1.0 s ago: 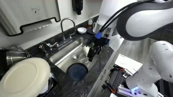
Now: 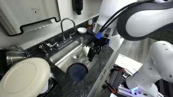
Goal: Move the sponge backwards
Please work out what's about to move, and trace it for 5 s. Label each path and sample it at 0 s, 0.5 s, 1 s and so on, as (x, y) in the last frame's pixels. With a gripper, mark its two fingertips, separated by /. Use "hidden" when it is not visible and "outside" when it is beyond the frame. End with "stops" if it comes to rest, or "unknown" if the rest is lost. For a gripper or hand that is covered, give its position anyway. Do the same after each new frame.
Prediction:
gripper: (97, 53)/(90, 60) (97, 53)/(90, 60) (97, 50)/(90, 55) (94, 50)/(86, 54) (93, 50)/(86, 53) (98, 45)/(91, 47) (104, 41)/(97, 42) (110, 42)/(102, 43) (111, 40)/(104, 40) (109, 42)/(104, 41) (107, 41)/(105, 40)

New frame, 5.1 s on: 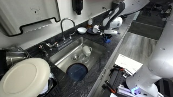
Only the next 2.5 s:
blue sponge: (108, 40) (104, 38) (99, 36) (95, 35) (93, 35) (93, 35)
gripper: (106, 40)/(105, 40) (102, 38)/(102, 38) (97, 35)/(97, 35) (93, 36)/(93, 36) (92, 35)/(90, 35) (97, 34)/(92, 33)

